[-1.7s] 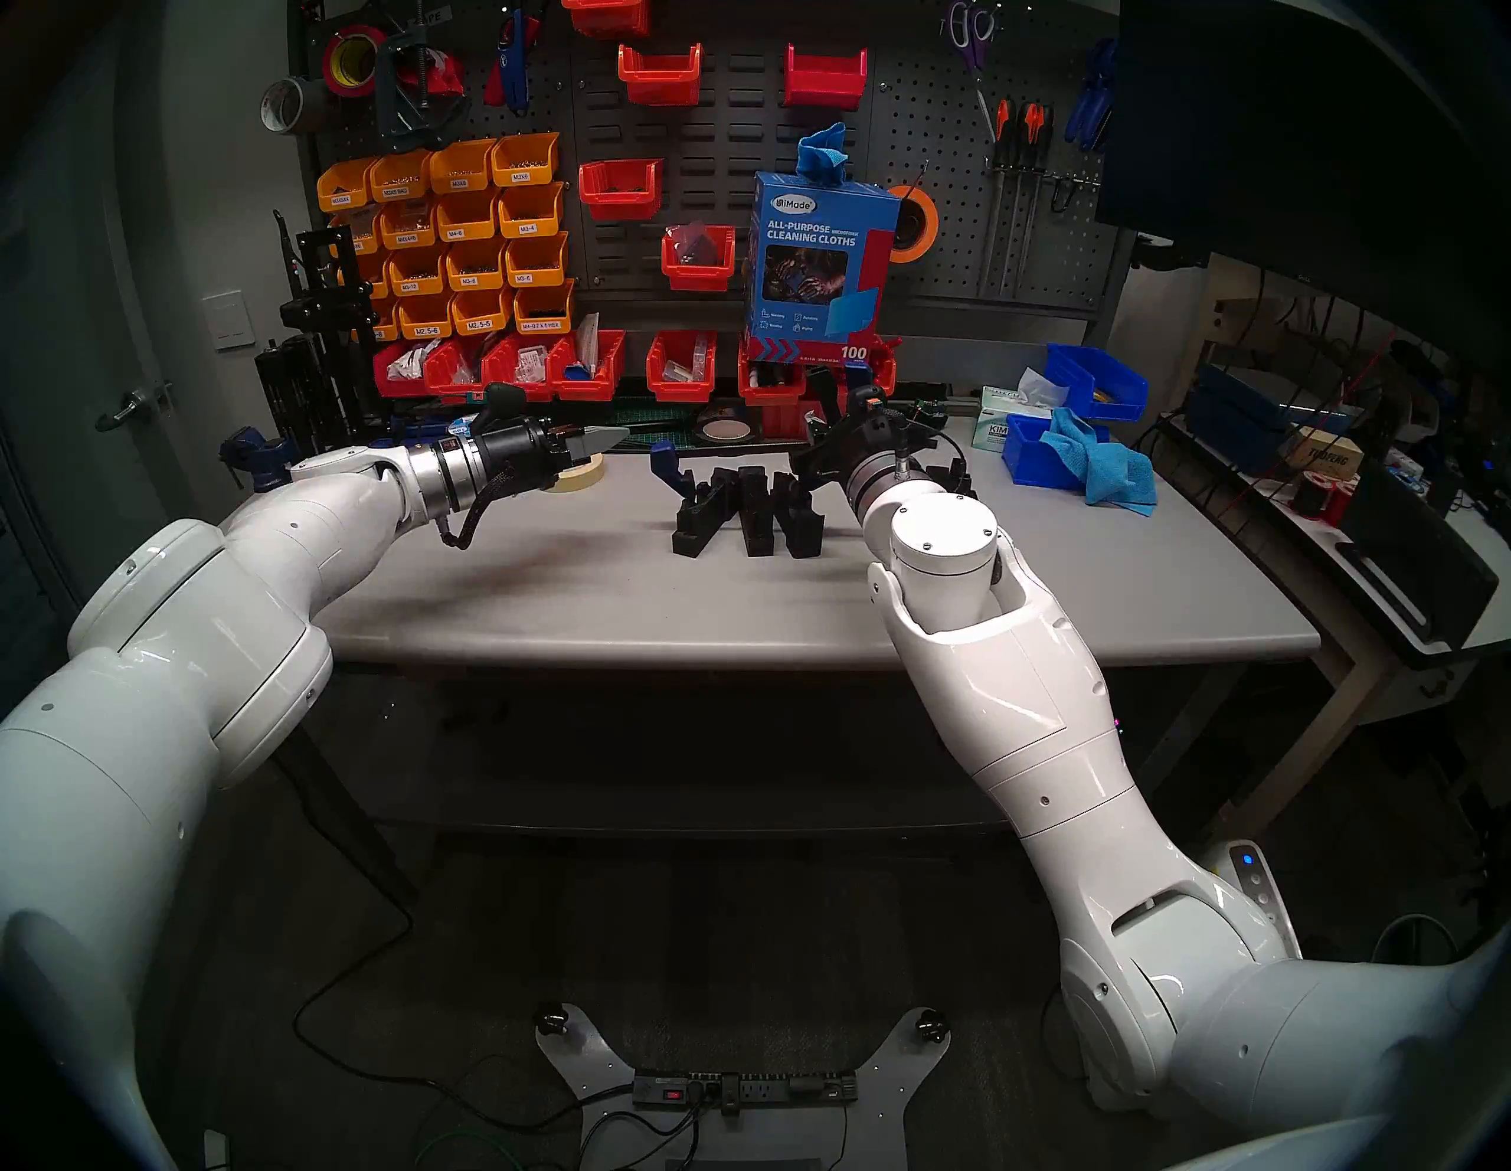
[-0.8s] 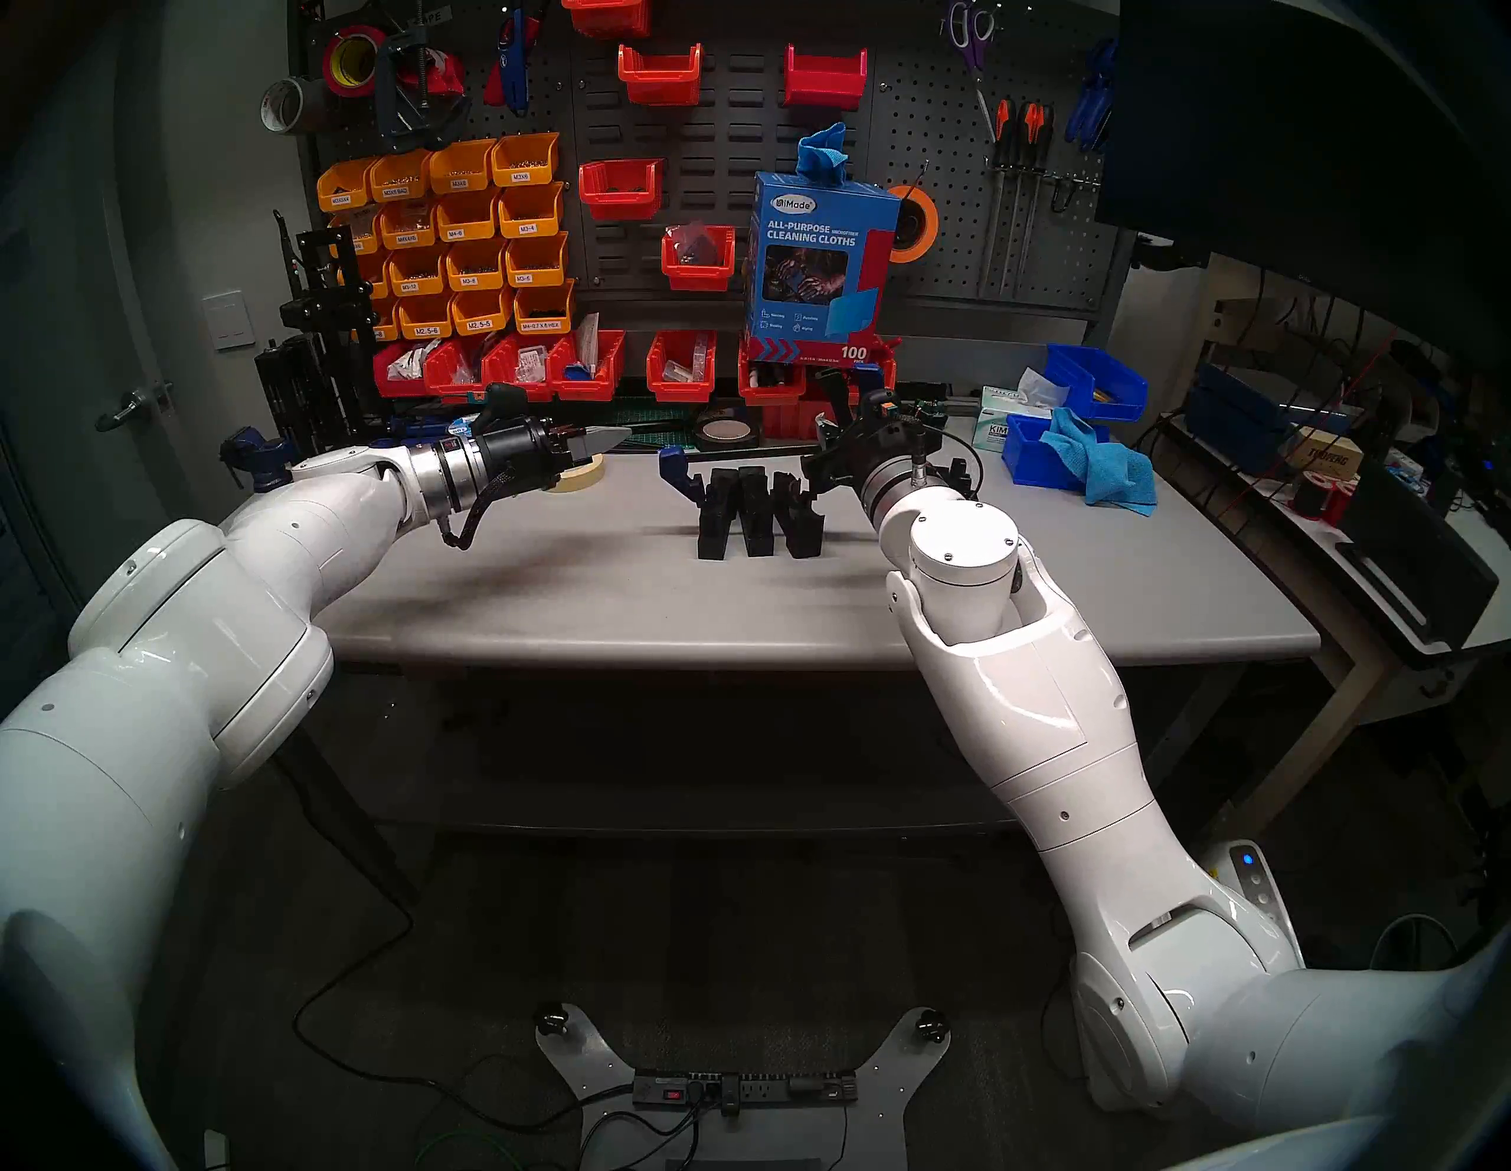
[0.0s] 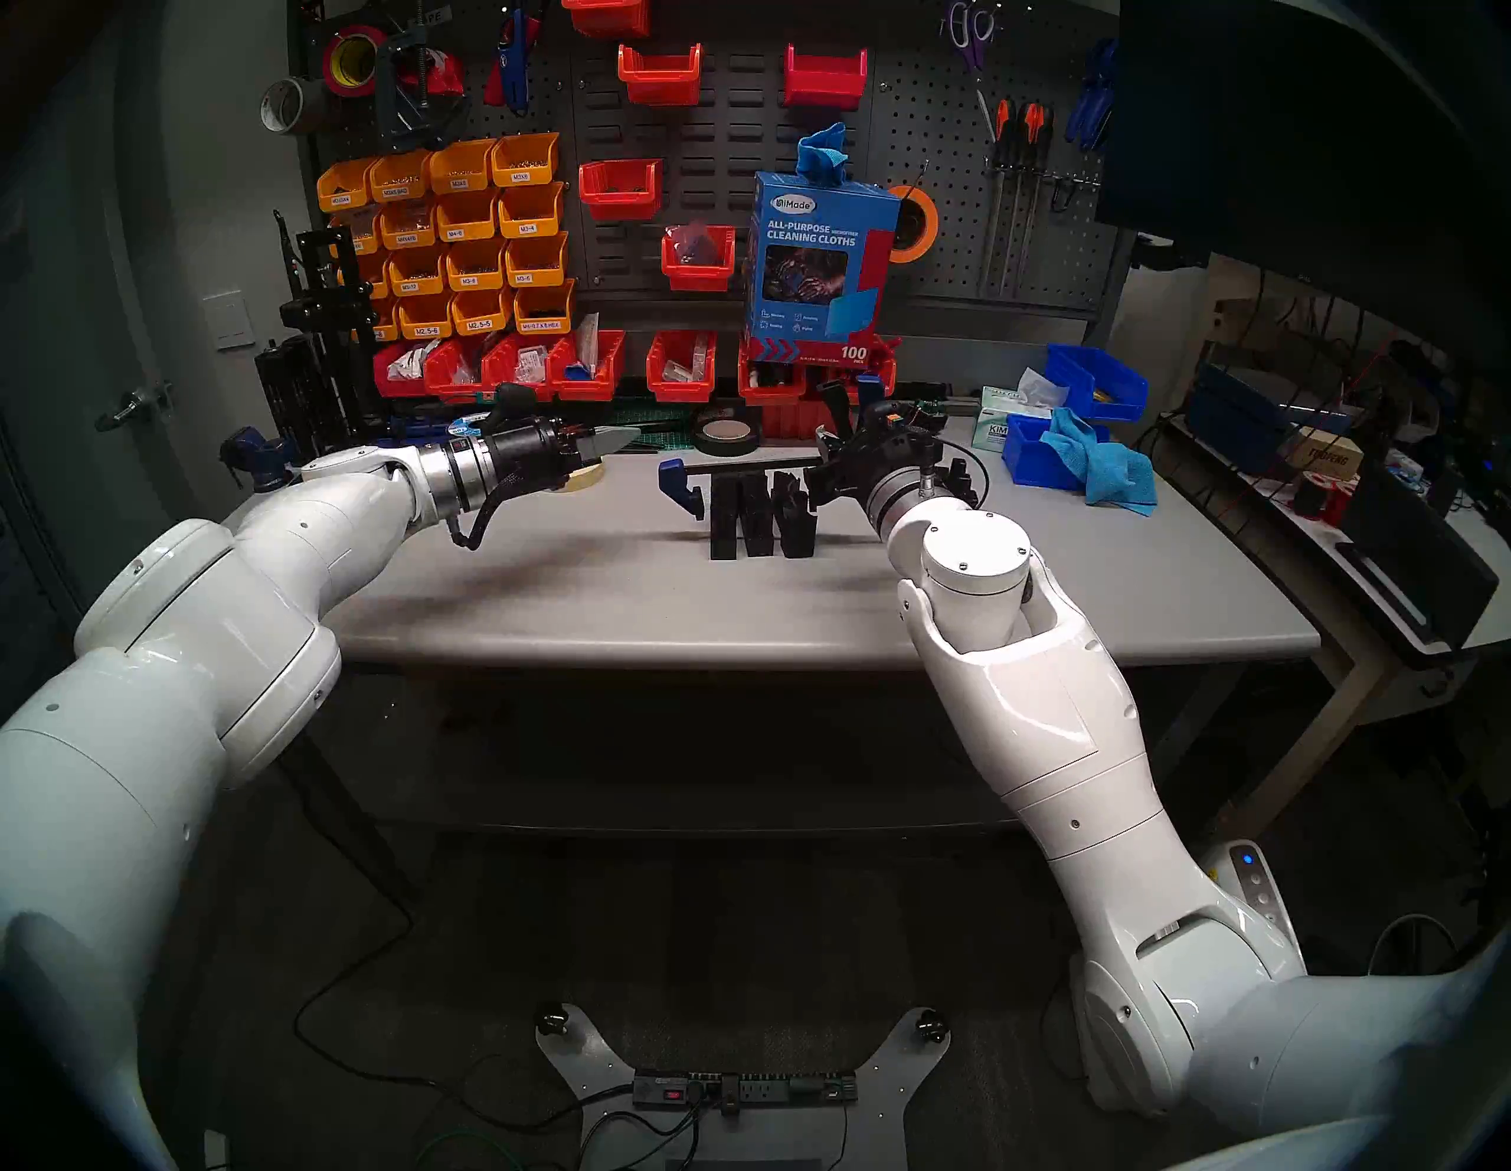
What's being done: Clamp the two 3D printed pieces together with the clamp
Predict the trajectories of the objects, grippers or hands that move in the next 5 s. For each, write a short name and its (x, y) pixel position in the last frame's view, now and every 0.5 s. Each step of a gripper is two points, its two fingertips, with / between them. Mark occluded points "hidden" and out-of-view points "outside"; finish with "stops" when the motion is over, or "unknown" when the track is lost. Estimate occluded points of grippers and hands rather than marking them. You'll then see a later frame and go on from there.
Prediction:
robot's left gripper: (603, 434)/(604, 435) (604, 435)/(605, 435) (607, 436)/(608, 436) (611, 439)/(612, 439) (612, 442)/(613, 442) (611, 445)/(612, 445) (611, 448)/(612, 448) (602, 459)/(615, 462) (593, 469)/(615, 476) (593, 478)/(614, 486) (607, 482)/(627, 490)
robot's right gripper: (870, 432)/(839, 439) (861, 441)/(831, 448) (864, 450)/(834, 456) stops

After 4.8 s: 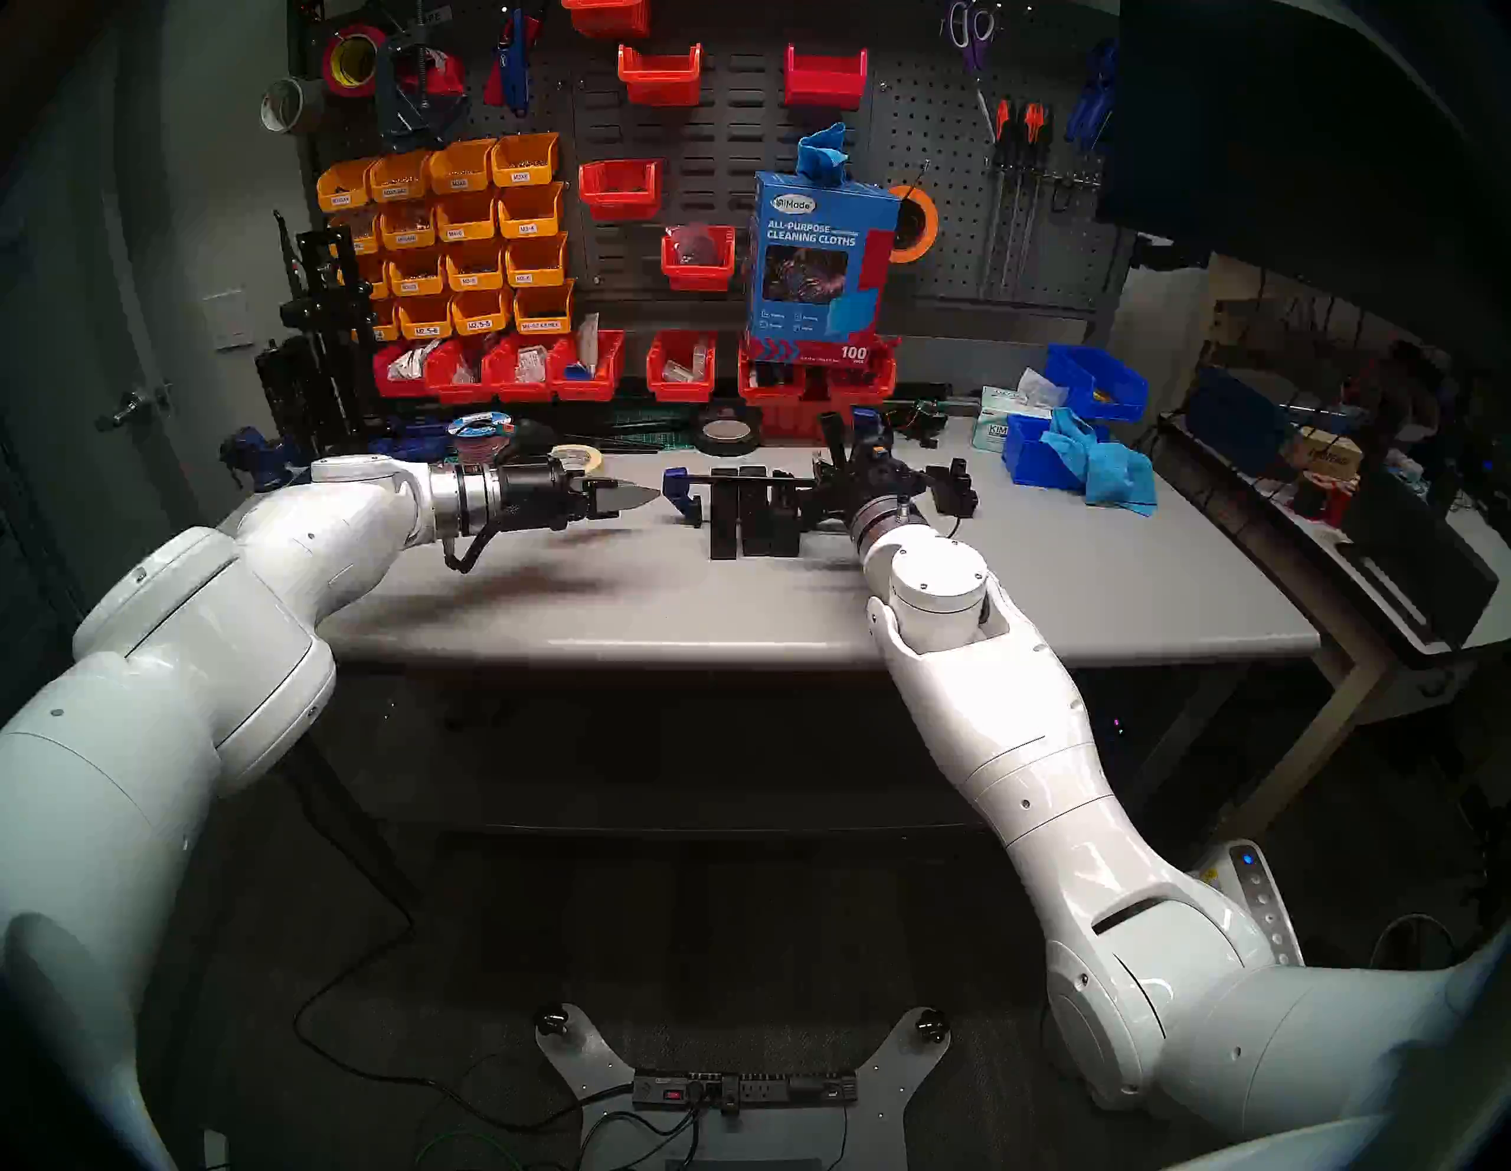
robot's left gripper: (602, 482)/(623, 490) (609, 482)/(630, 490) (614, 483)/(635, 491) (617, 481)/(641, 489) (616, 481)/(641, 491) (627, 480)/(652, 490) (633, 479)/(657, 491) (632, 481)/(657, 495) stops

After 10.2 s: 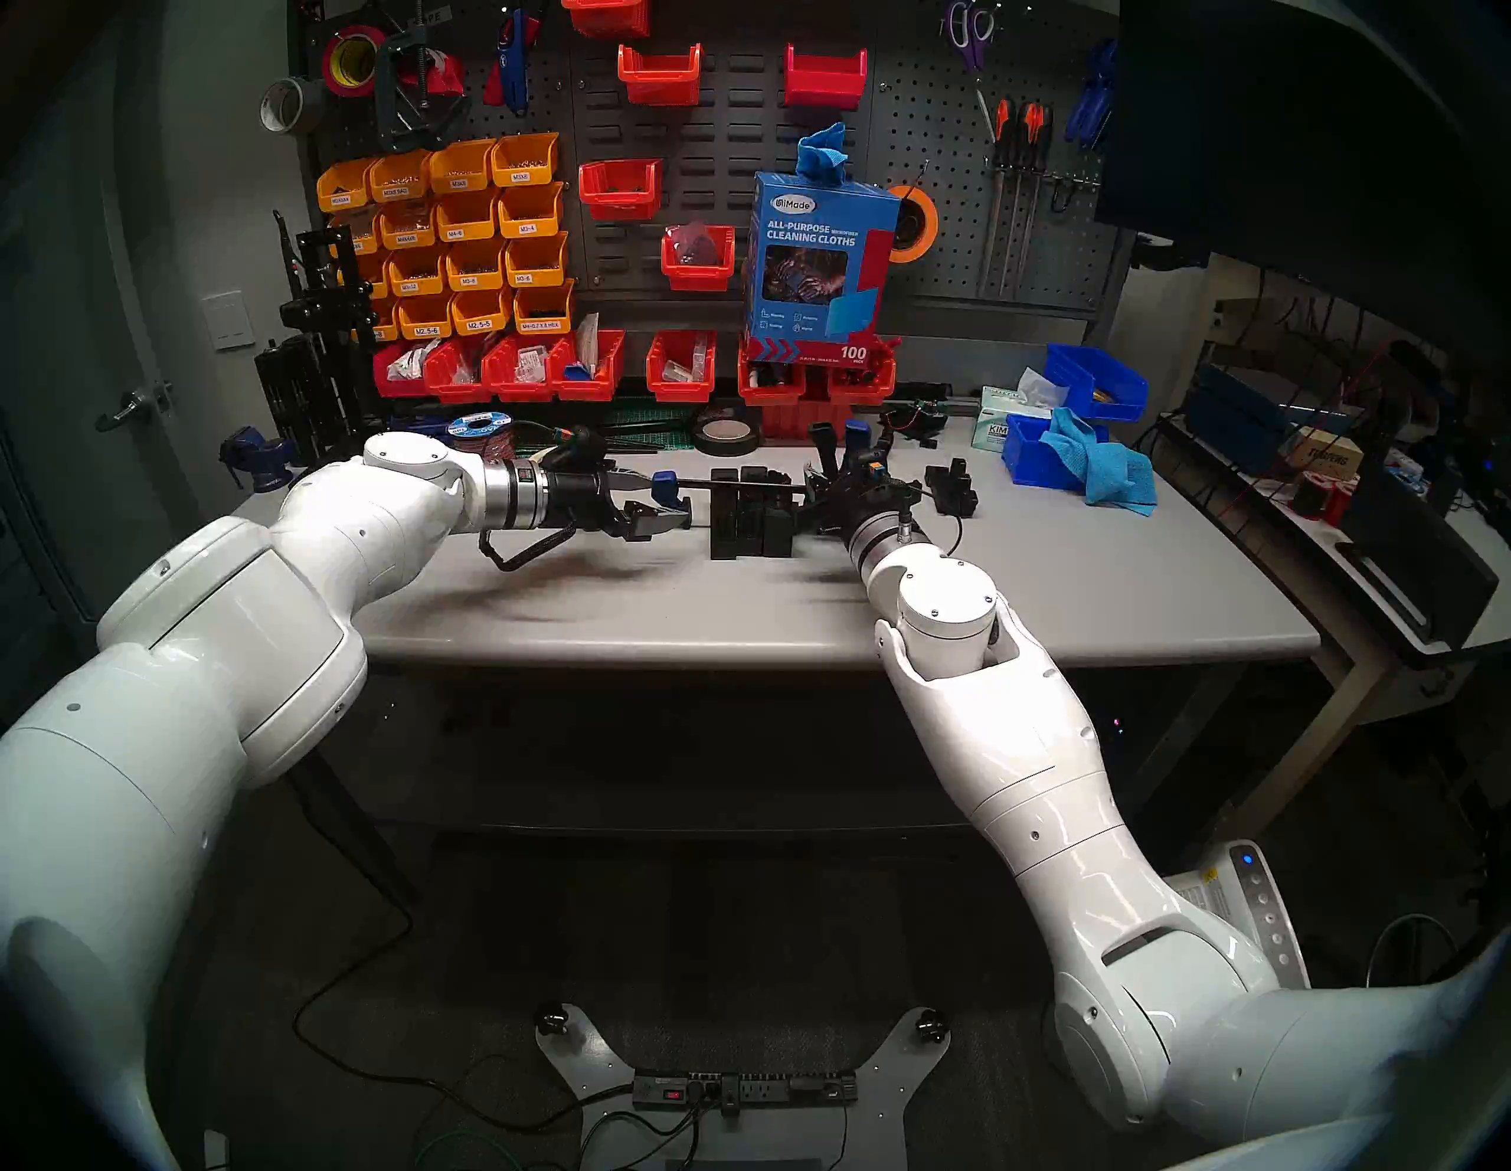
blue and black bar clamp: (786, 496) (785, 497) (784, 498) (784, 498) (782, 498) (778, 498) (771, 498) (764, 496) (759, 496) stops
black 3D printed piece: (725, 512) (725, 512) (725, 512) (725, 512) (722, 512) (714, 512) (703, 512) (692, 512) (682, 510) stops
black 3D printed piece: (751, 510) (751, 510) (751, 510) (751, 510) (748, 510) (741, 510) (731, 510) (720, 510) (708, 510) stops
black 3D printed piece: (779, 515) (778, 515) (777, 515) (777, 515) (775, 515) (768, 515) (758, 515) (746, 515) (736, 513) stops
robot's left gripper: (631, 479)/(656, 509) (631, 488)/(636, 494) (632, 490)/(634, 493) (631, 490)/(633, 493) (629, 490)/(632, 494) (626, 491)/(629, 494) (623, 492)/(625, 494) (617, 492)/(619, 495) (610, 492)/(612, 495) stops
robot's right gripper: (853, 472)/(824, 478) (854, 474)/(825, 480) (854, 475)/(825, 481) (853, 475)/(825, 481) (851, 474)/(822, 480) (837, 474)/(808, 480) (829, 472)/(800, 479) (817, 471)/(788, 478) (804, 470)/(774, 477) stops

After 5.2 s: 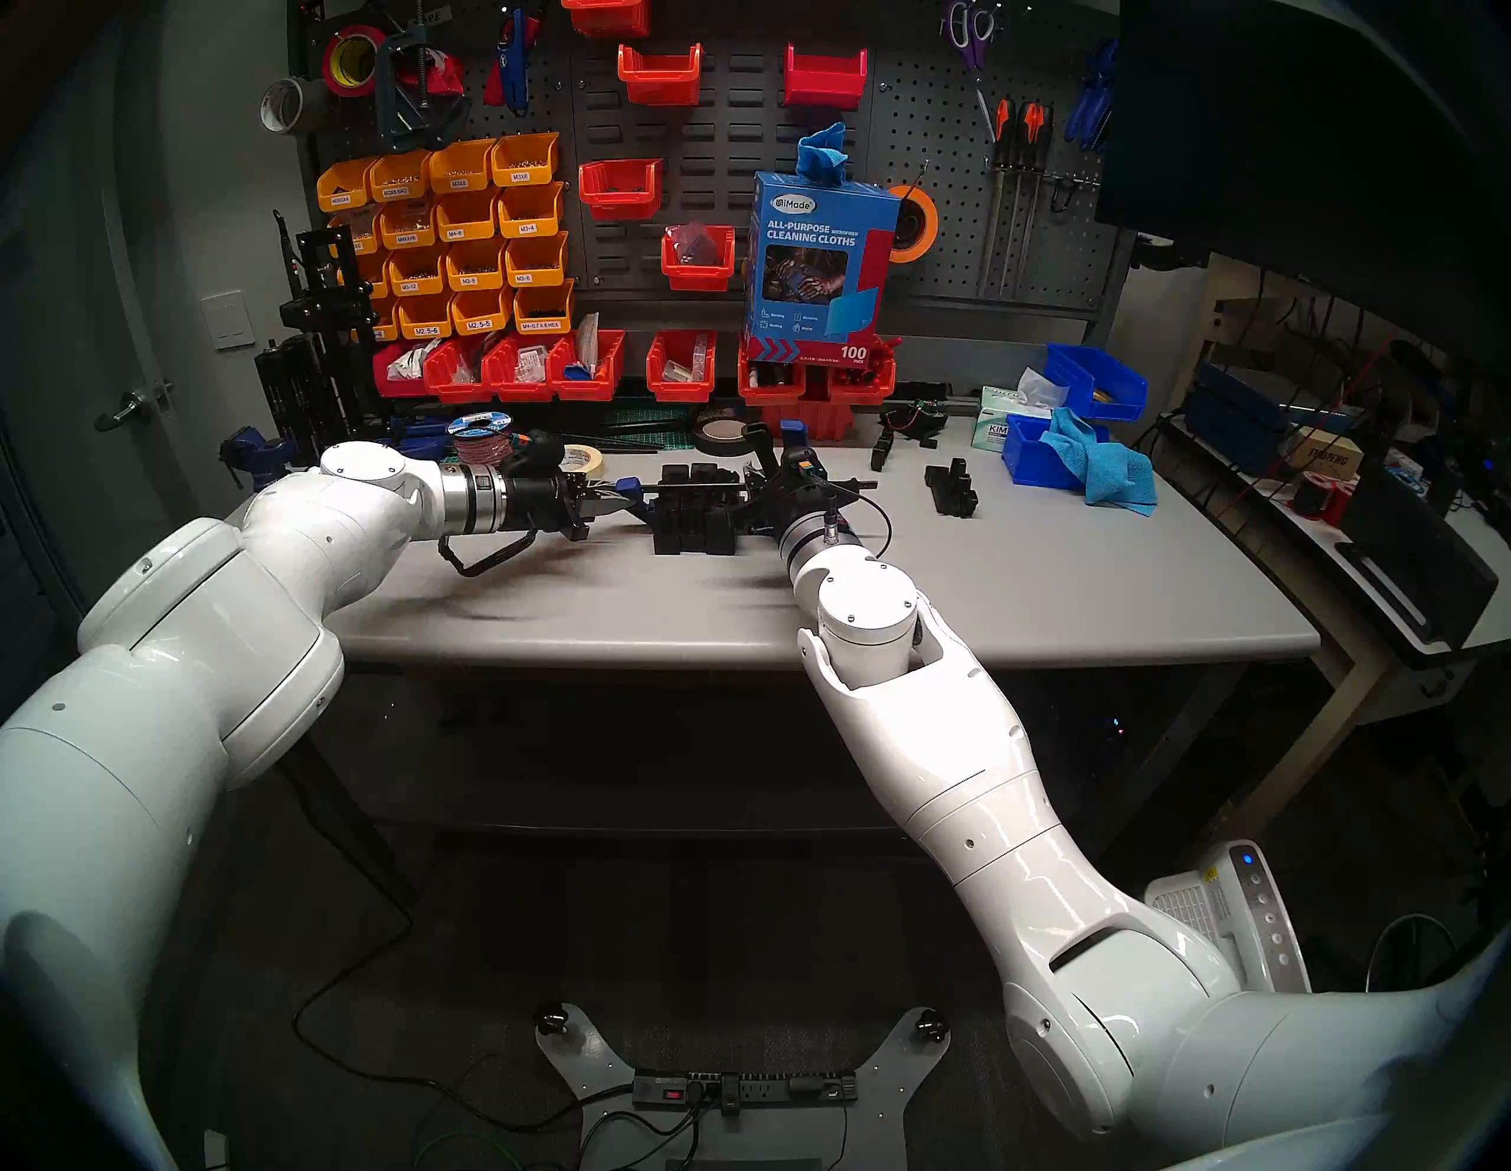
robot's right gripper: (791, 470)/(761, 476) (789, 470)/(759, 475) (787, 470)/(758, 475) (786, 470)/(757, 475) (780, 472)/(750, 477) (789, 470)/(723, 480) (790, 469)/(725, 478) (791, 467)/(725, 474) (787, 452)/(720, 460) (779, 436)/(712, 444) (776, 431)/(708, 440)

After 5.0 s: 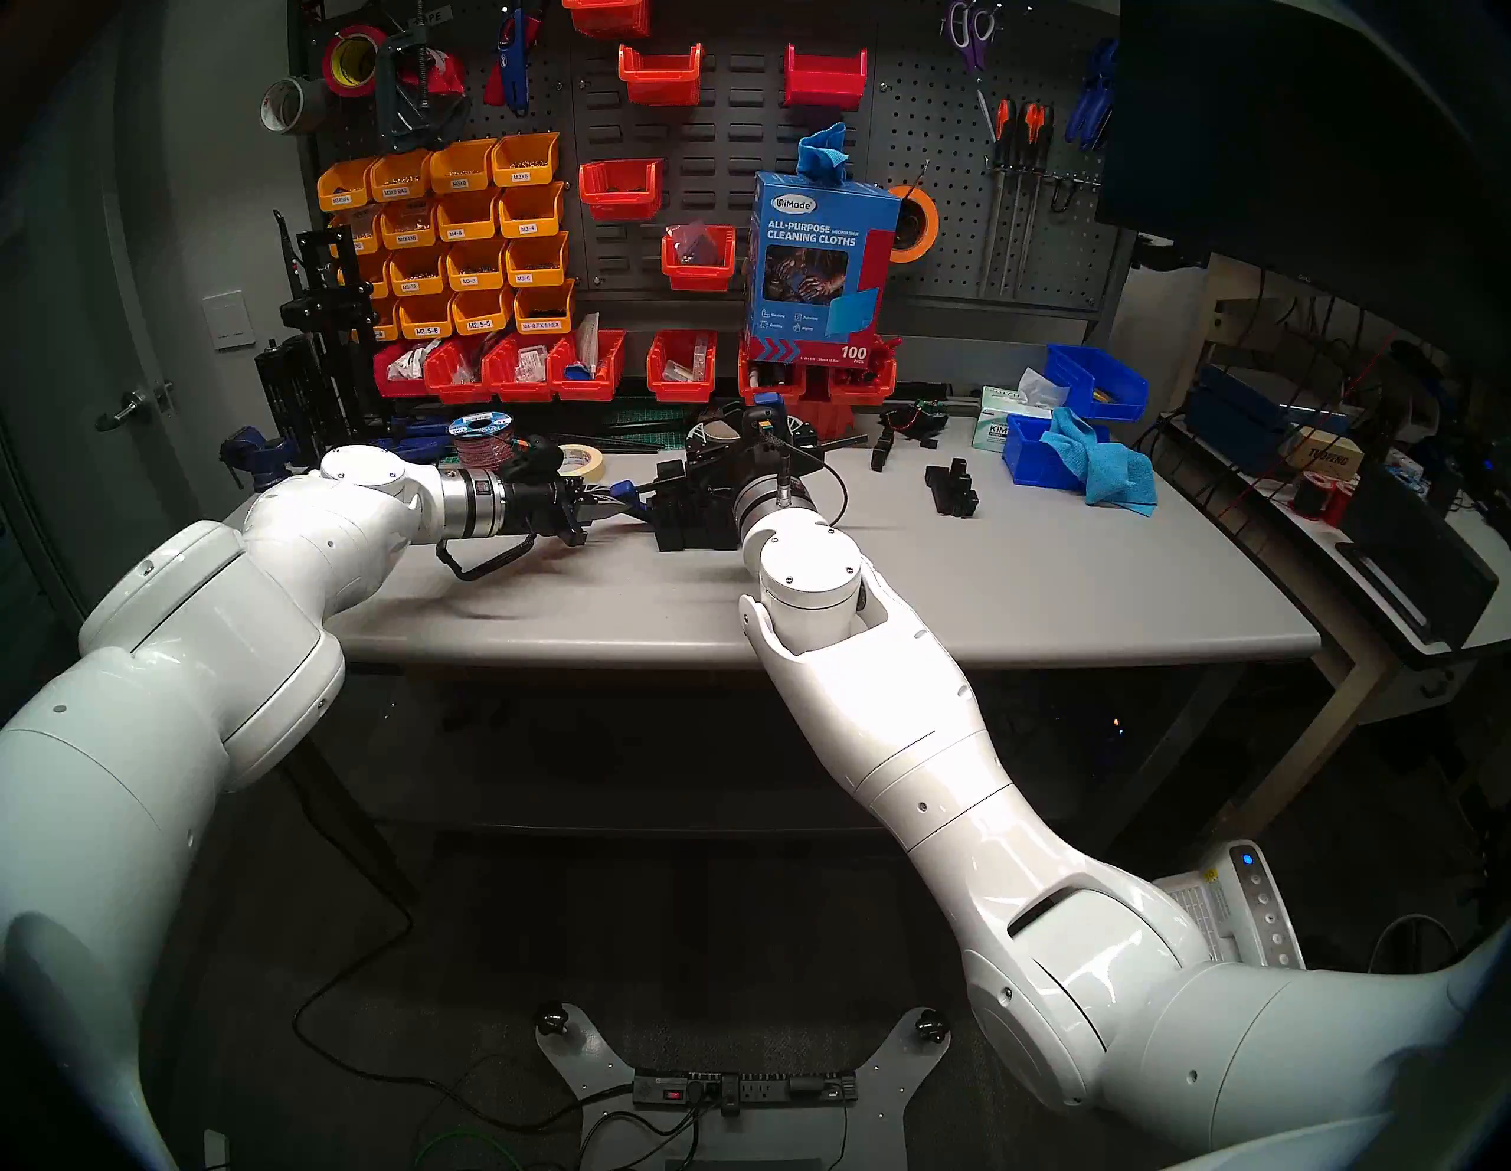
robot's right gripper: (776, 431)/(708, 440) (779, 438)/(712, 446) (787, 449)/(721, 457) (800, 472)/(735, 480) (808, 471)/(743, 477) (793, 472)/(760, 475) (792, 471)/(760, 473) (790, 472)/(758, 472) (786, 472)/(754, 472) (782, 471)/(749, 470) (784, 472)/(718, 471)

